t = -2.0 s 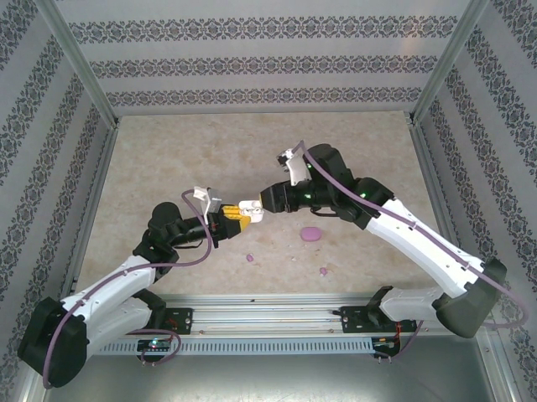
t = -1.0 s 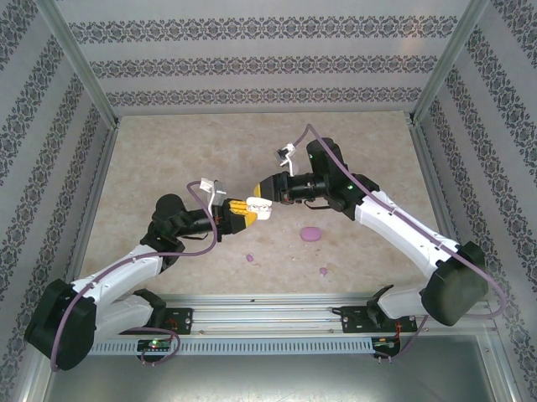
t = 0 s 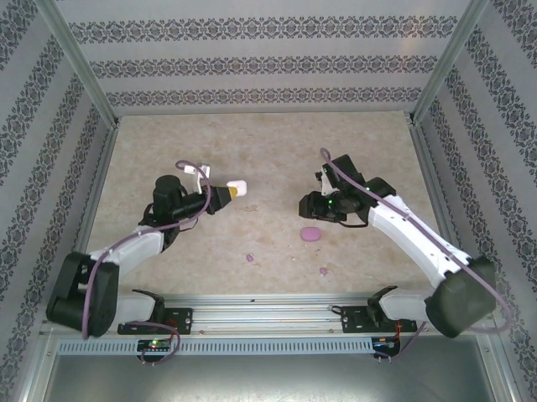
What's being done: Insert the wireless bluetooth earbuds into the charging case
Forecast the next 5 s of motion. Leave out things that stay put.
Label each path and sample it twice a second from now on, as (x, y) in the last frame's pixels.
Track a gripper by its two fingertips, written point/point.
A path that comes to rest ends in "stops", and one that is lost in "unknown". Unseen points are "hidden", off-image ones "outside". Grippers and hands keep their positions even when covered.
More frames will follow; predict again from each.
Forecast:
white charging case: (237, 188) (227, 194) (225, 194) hidden (225, 194) stops
purple charging case: (310, 234) (310, 234) (310, 234) (310, 234) (310, 234) (311, 234) (309, 232) (297, 227) (296, 225) (295, 223) (285, 211)
robot's left gripper: (232, 189)/(234, 190) (224, 195)/(226, 194) (210, 196)/(222, 193) (223, 189)/(236, 193) (291, 222)/(296, 239) (311, 227)/(313, 245) (312, 232)/(313, 240) (295, 224)/(298, 232) (294, 223)/(297, 231) (294, 221)/(296, 229) (271, 202)/(276, 216)
robot's right gripper: (302, 212)/(315, 214) (307, 227)/(323, 228) (307, 222)/(324, 224) (315, 222)/(332, 225) (332, 234)/(348, 242) (333, 240)/(348, 249) (328, 237)/(342, 246) (316, 220)/(327, 230) (295, 217)/(305, 226) (291, 221)/(294, 225) (286, 205)/(289, 210)

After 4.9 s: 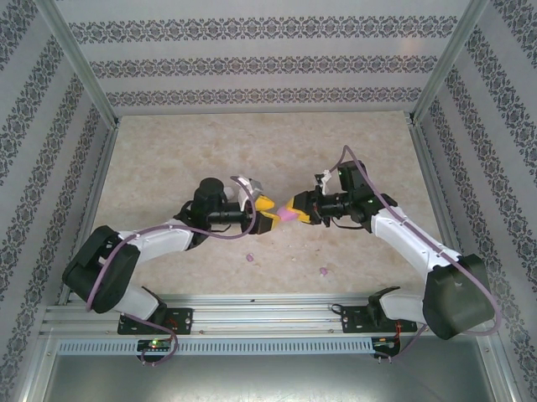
purple charging case: (288, 214) (275, 199) (273, 195) stops
robot's left gripper: (274, 205)/(279, 218) (270, 197)/(274, 210) (273, 196)/(275, 204) (273, 192)/(276, 203) stops
robot's right gripper: (287, 209)/(290, 213) (276, 194)/(278, 199) (273, 191)/(275, 196) stops

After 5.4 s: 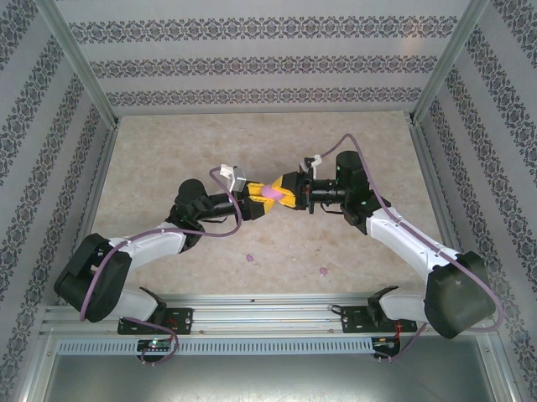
purple charging case: (272, 192) (271, 194) (270, 197) (270, 200) (269, 200) (268, 193) (259, 192) (238, 200) (220, 207) (213, 212) (211, 214)
robot's left gripper: (271, 192)/(273, 200) (269, 191)/(271, 199) (268, 200)/(269, 208) (268, 203)/(268, 211) (268, 200)/(268, 208) (267, 199)/(268, 207) (260, 197)/(263, 204) (233, 205)/(239, 211) (214, 215)/(221, 220) (207, 220)/(215, 225) (208, 221)/(216, 226)
robot's right gripper: (272, 188)/(274, 195) (291, 175)/(296, 184) (279, 206)/(287, 195) (273, 212)/(278, 202) (274, 203)/(279, 195) (277, 187)/(285, 183) (289, 190)/(299, 190) (272, 237)/(283, 239) (247, 255)/(253, 255) (239, 267)/(243, 266) (253, 257)/(257, 257)

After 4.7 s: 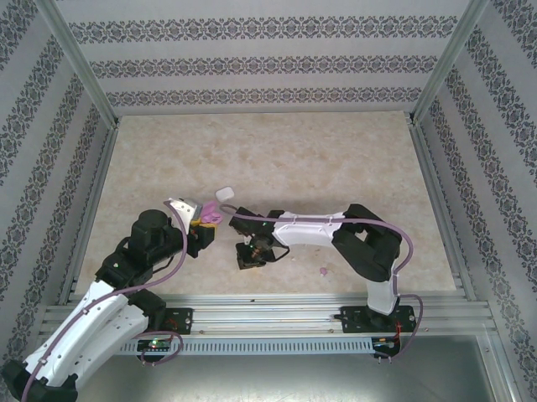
purple charging case: (211, 214) (212, 215) (212, 215) (212, 215) (213, 216) (222, 214) (233, 211) (243, 209) stops
robot's left gripper: (207, 221)/(215, 226) (209, 222)/(216, 226) (209, 222)/(217, 226) (210, 222)/(217, 227) (210, 223)/(217, 228) (220, 226)/(226, 232) (238, 217)/(243, 224) (244, 214)/(248, 222) stops
robot's right gripper: (245, 266)/(249, 266) (257, 253)/(261, 252) (256, 242)/(261, 242) (253, 246)/(260, 246) (249, 247)/(254, 247) (256, 239)/(259, 239) (267, 223)/(270, 223) (250, 213)/(253, 213) (246, 214)/(249, 214) (243, 214)/(246, 214) (240, 216)/(247, 215)

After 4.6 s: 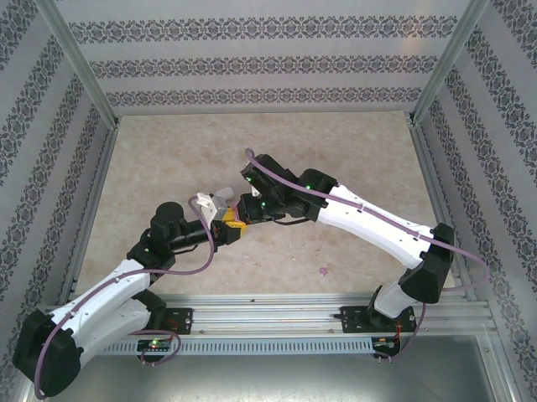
purple earbud: (323, 271) (323, 271) (323, 271) (323, 271) (323, 271) (323, 271) (323, 271) hidden (305, 254) stops
robot's right gripper: (243, 214)/(246, 214) (239, 217)/(247, 215) (238, 218)/(249, 216) (256, 218)/(266, 218) (315, 262)/(325, 264) (322, 269)/(332, 271) (321, 270)/(326, 271) (311, 250)/(315, 251) (304, 251)/(308, 250) (296, 249)/(306, 249) (299, 252)/(309, 252)

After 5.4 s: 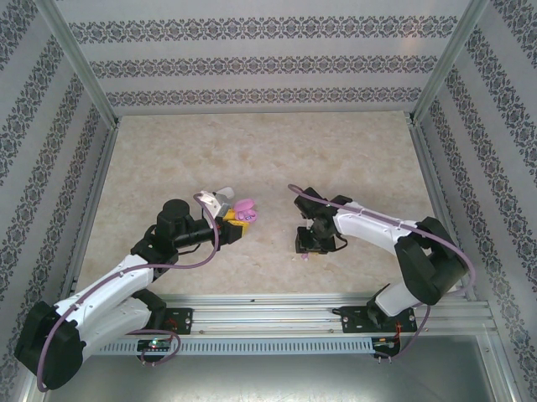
purple earbud: (305, 255) (304, 255) (304, 255) hidden hidden hidden hidden hidden hidden hidden (257, 217)
robot's right gripper: (302, 251)/(311, 252) (301, 252)/(309, 252) (300, 256)/(308, 255) (301, 257)/(306, 256) (298, 244)/(301, 244) (272, 214)/(274, 214) (255, 213)/(257, 213) (256, 217)/(258, 216) (253, 217)/(259, 215) (253, 217)/(264, 213) (265, 193)/(278, 193)

